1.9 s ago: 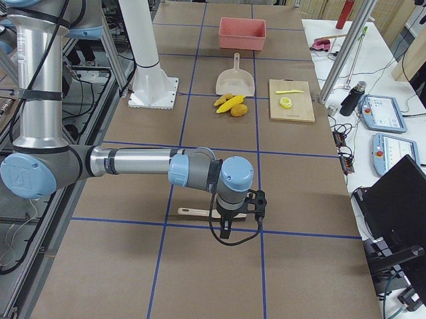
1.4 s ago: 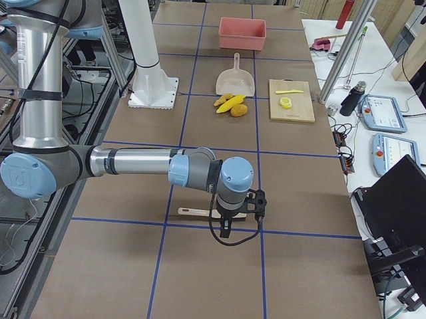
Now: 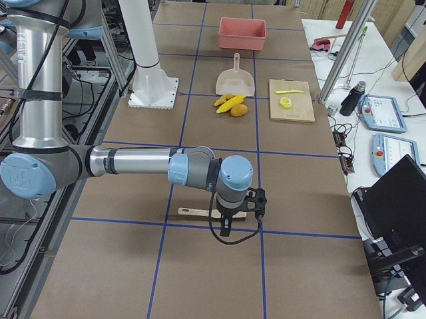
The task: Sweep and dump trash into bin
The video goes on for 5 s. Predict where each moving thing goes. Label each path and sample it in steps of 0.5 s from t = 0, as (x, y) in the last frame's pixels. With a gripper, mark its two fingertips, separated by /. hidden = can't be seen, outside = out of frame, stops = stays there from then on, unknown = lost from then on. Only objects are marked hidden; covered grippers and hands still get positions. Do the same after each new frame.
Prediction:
beige hand brush with black bristles: (214, 213) (214, 213) (214, 213) (214, 213) (214, 213) (214, 213) (214, 212) (214, 210) (217, 188) (221, 159) (224, 131)
robot's left gripper: outside outside (242, 10)/(235, 14) (249, 29)/(238, 31) (249, 35)/(237, 36) (245, 44)/(232, 45) (242, 53)/(228, 53) (243, 59)/(229, 59) (244, 64)/(230, 63) (243, 66)/(230, 66) (242, 70)/(229, 69)
robot's right gripper: (227, 204)/(225, 229) (221, 201)/(220, 225) (219, 190)/(218, 213) (210, 190)/(209, 210) (201, 198)/(200, 217) (199, 200)/(198, 219) (192, 203)/(191, 218) (189, 209)/(188, 215) (193, 200)/(193, 205) (201, 164)/(202, 169) (201, 132)/(201, 136)

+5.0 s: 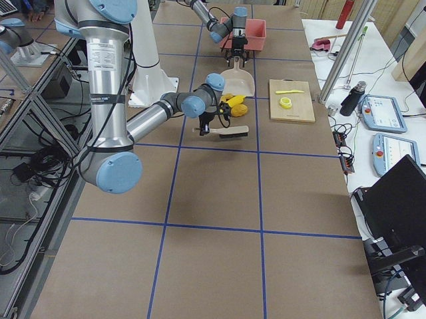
beige hand brush with black bristles: (224, 132) (225, 125) (225, 119) (226, 113) (225, 103) (225, 94) (226, 87) (227, 81) (229, 76) (230, 76) (229, 80)
yellow corn cob: (230, 104) (231, 103) (231, 103) (232, 102) (229, 97) (226, 90) (224, 87) stops
brown potato: (239, 110) (239, 109) (239, 109) (239, 108) (240, 99) (241, 91) (241, 85) (241, 83) stops
tan ginger root: (223, 100) (223, 100) (223, 100) (223, 100) (221, 95) (218, 89) (217, 86) stops
robot's right gripper: (201, 132)/(201, 136) (203, 111)/(204, 115) (204, 113)/(204, 116) (203, 109)/(203, 112) (204, 101)/(204, 104) (204, 92)/(205, 95) (205, 83)/(205, 87) (204, 78)/(204, 81) (208, 74)/(208, 77) (209, 73)/(209, 76) (208, 76)/(207, 79)

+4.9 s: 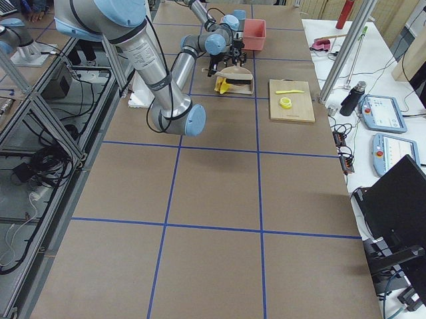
beige hand brush with black bristles: (231, 76) (223, 89) (218, 89) (215, 86) (217, 80) (221, 78) (229, 84) (238, 90) (233, 121) (225, 157) (218, 180)
beige dustpan: (235, 78) (234, 78) (234, 78) (233, 77) (233, 77) (233, 76) (235, 72) (236, 69) (241, 58) (247, 45) (247, 32)
yellow corn cob: (225, 85) (226, 83) (226, 81) (226, 80) (225, 80) (225, 80) (226, 77) (228, 74) (233, 63) (239, 49) (239, 37)
brown potato: (240, 81) (240, 80) (239, 79) (238, 78) (238, 78) (239, 76) (240, 73) (241, 70) (246, 58) (251, 43) (250, 30)
tan ginger root: (218, 84) (219, 82) (218, 81) (218, 80) (217, 81) (217, 80) (218, 78) (219, 76) (225, 64) (233, 51) (232, 38)
robot's left gripper: (239, 71)/(226, 70) (237, 75)/(224, 73) (236, 75)/(224, 74) (233, 76)/(228, 76) (233, 76)/(228, 75) (233, 75)/(229, 74) (234, 72)/(229, 72) (235, 69)/(230, 69) (237, 62)/(232, 62) (244, 46)/(239, 46) (246, 30)/(241, 31)
robot's right gripper: (209, 73)/(209, 77) (202, 84)/(201, 87) (194, 85)/(194, 88) (193, 82)/(193, 85) (196, 74)/(196, 78) (198, 68)/(197, 71) (208, 63)/(206, 67) (216, 78)/(215, 82) (212, 110)/(212, 114) (202, 151)/(202, 155) (189, 188)/(189, 193)

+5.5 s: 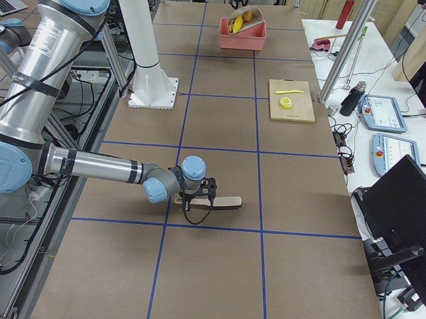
beige dustpan: (246, 19) (244, 11) (252, 10) (256, 8) (258, 7) (260, 5) (260, 4) (260, 4) (259, 14) (257, 29) (247, 48)
yellow corn cob: (238, 25) (236, 18) (243, 19) (244, 22) (244, 24) (244, 27) (245, 31) (247, 34) hidden hidden hidden
brown potato: (247, 16) (246, 9) (252, 11) hidden hidden hidden hidden (257, 35) hidden hidden hidden
tan ginger root: (231, 25) (232, 17) (242, 13) (246, 11) (247, 10) (248, 9) hidden hidden hidden hidden hidden
robot's left gripper: (242, 16)/(238, 17) (243, 7)/(239, 8) (255, 0)/(251, 2) outside outside outside outside outside outside (263, 15)/(259, 16) (250, 45)/(245, 46)
robot's right gripper: (186, 200)/(185, 206) (188, 196)/(187, 207) (191, 190)/(190, 205) (195, 183)/(194, 203) (200, 199)/(201, 221) (204, 213)/(205, 237) (204, 215)/(204, 240) (206, 214)/(207, 238) stops

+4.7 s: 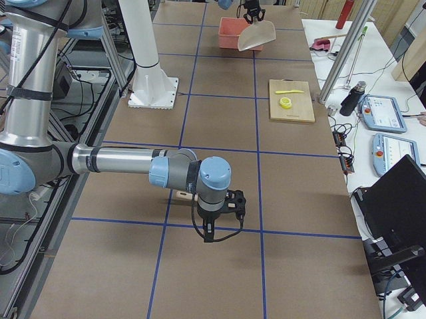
beige dustpan: (256, 35) (240, 58) (230, 74) (231, 75) (230, 77) (228, 78) stops
robot's left gripper: (260, 27)/(255, 29) (240, 57)/(236, 57) (232, 72)/(227, 71) (233, 71)/(228, 71) (232, 71)/(227, 71) (229, 72)/(224, 72) (228, 73)/(223, 73) (227, 75)/(222, 74) (227, 75)/(222, 74) (231, 73)/(219, 72) (240, 61)/(226, 61)

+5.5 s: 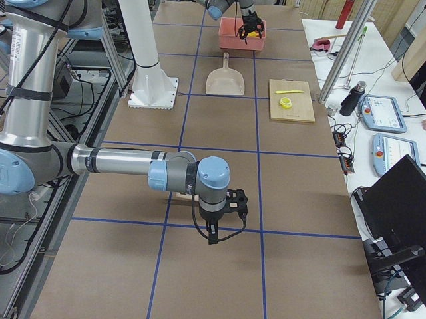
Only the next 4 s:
robot's left gripper: (258, 42)/(245, 46) (259, 30)/(249, 36) (249, 14)/(243, 18) (238, 1)/(236, 6) outside/(226, 2) outside/(222, 2) stops

